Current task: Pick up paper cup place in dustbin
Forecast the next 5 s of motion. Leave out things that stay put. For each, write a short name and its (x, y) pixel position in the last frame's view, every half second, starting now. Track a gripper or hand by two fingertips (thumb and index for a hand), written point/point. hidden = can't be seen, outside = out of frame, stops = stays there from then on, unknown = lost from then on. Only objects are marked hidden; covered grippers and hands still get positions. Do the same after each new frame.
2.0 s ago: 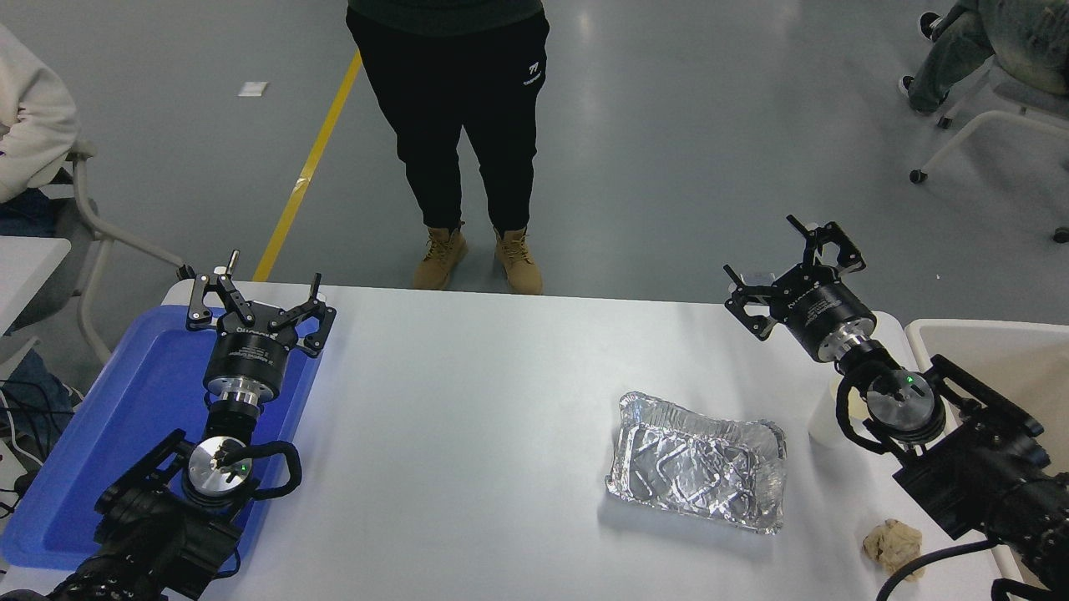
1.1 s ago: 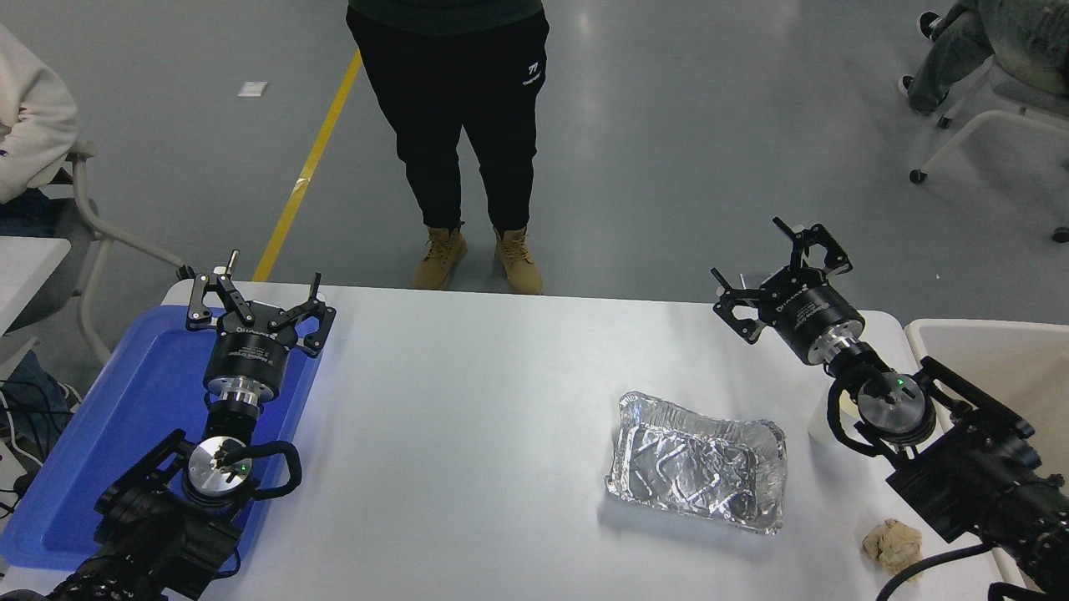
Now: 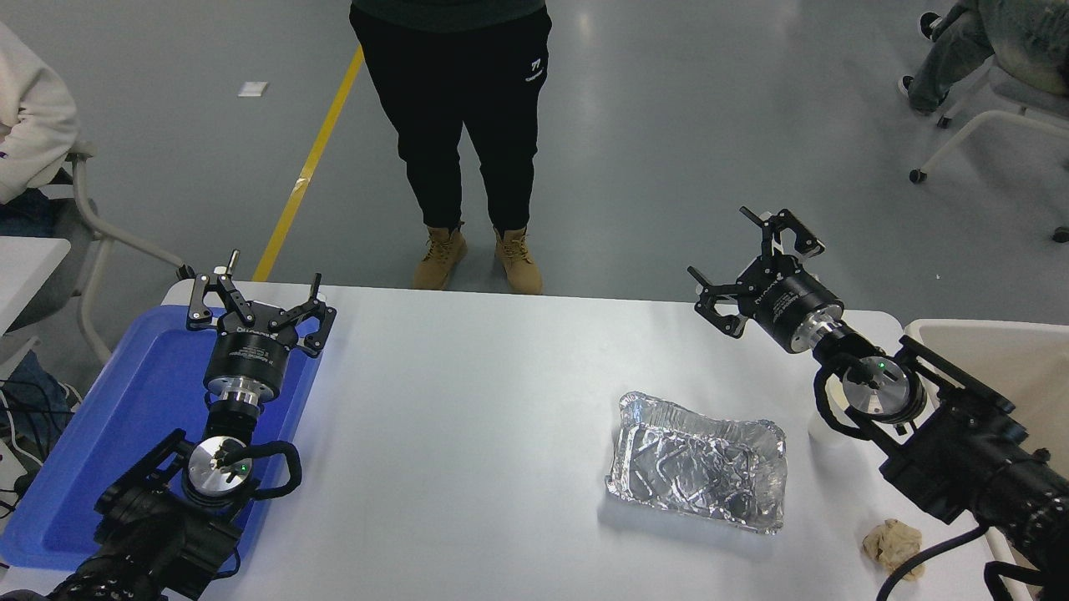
robot's right gripper: (740, 214)/(693, 267) (719, 184)/(696, 250) (724, 217)/(744, 278) (761, 284)/(818, 316) (794, 327)/(871, 331) (758, 349)/(842, 341) (746, 359)/(834, 354) (765, 352)/(860, 350) (776, 337)/(875, 338) (797, 333)/(894, 335) (845, 337)/(933, 327)

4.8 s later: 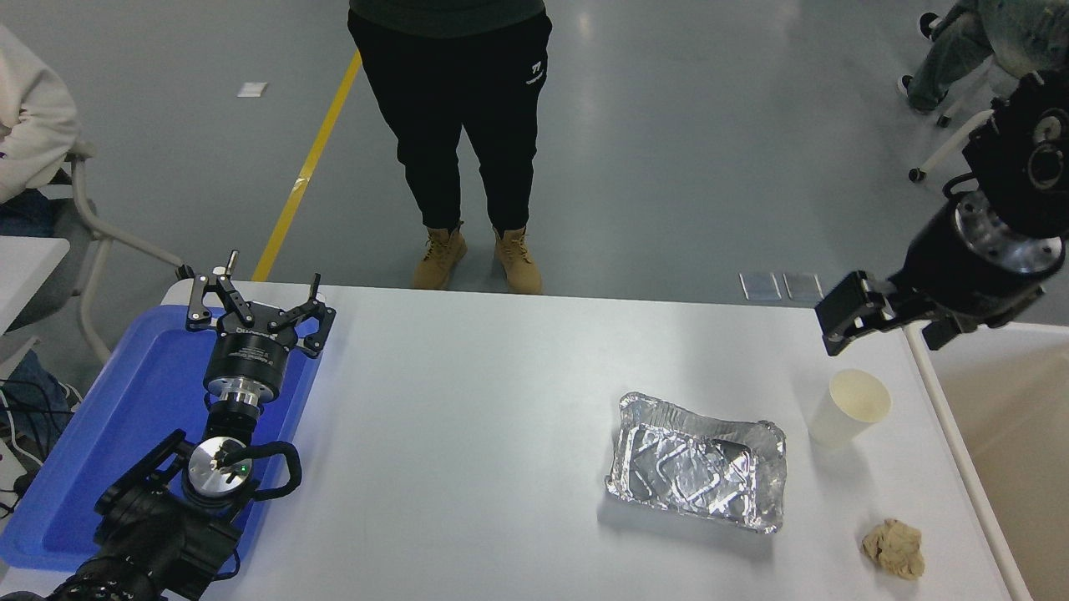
white paper cup: (848, 409) (848, 409) (848, 409) (848, 409) (848, 409) (851, 403) (856, 388) (880, 351) (920, 317) (970, 273) (1021, 246)
robot's right gripper: (828, 341)/(921, 336) (868, 330)/(950, 315) (883, 360)/(958, 347) (886, 386)/(958, 378) (881, 408)/(918, 405) (891, 406)/(891, 406) (878, 380)/(878, 380) (891, 343)/(891, 343) (947, 301)/(947, 301) (1009, 250)/(1009, 250) (1050, 223)/(1050, 223)

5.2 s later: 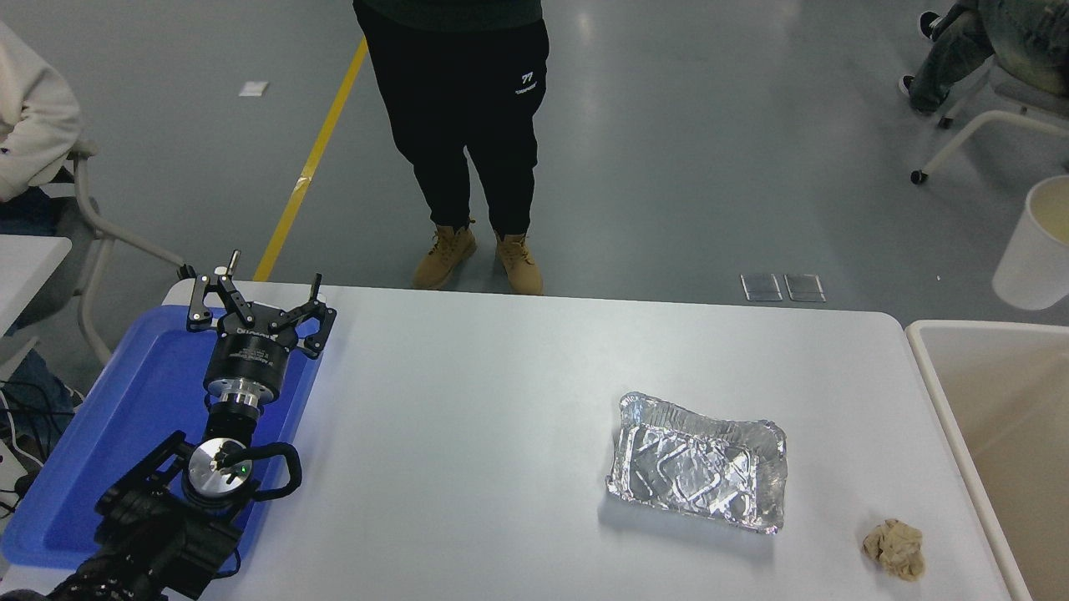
white paper cup: (1046, 244) (1067, 240) hidden hidden hidden (1034, 459) hidden hidden hidden hidden hidden
small white disposable cup: hidden hidden hidden hidden hidden hidden hidden hidden hidden (344, 13) (378, 136)
human hand on the left: outside outside outside outside outside outside outside outside outside (347, 4)/(335, 16) (393, 126)/(371, 152)
human hand on the right: outside outside outside outside outside outside outside (470, 27)/(486, 57) (496, 87)/(506, 102) (502, 108)/(512, 123) (445, 133)/(453, 143)
robot's right gripper: outside outside outside outside outside (1049, 439)/outside (991, 388)/outside (928, 341)/(1003, 355) (858, 300)/(932, 297) (765, 290)/(840, 277) (712, 296)/(791, 293)

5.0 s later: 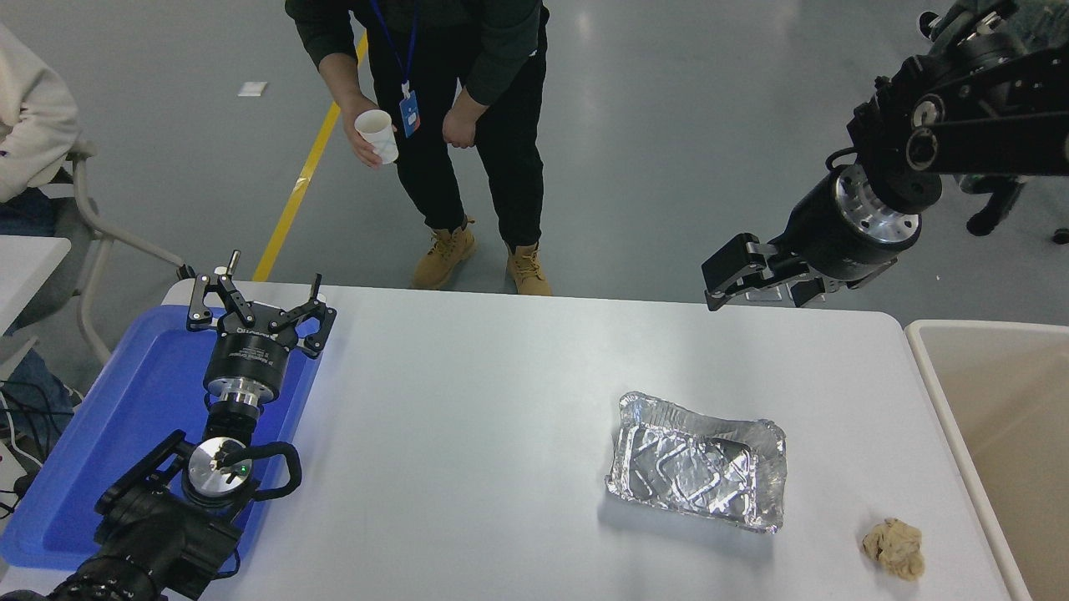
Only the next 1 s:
small white disposable cup: (377, 135) (397, 155) (373, 48)
human hand on the left: (393, 125)/(371, 152) (411, 143)/(391, 170) (391, 38)/(367, 59)
human hand on the right: (444, 134)/(453, 144) (461, 129)/(469, 137) (521, 123)/(531, 134)
robot's right gripper: (712, 296)/(791, 293) (744, 299)/(830, 286) (795, 300)/(888, 291)

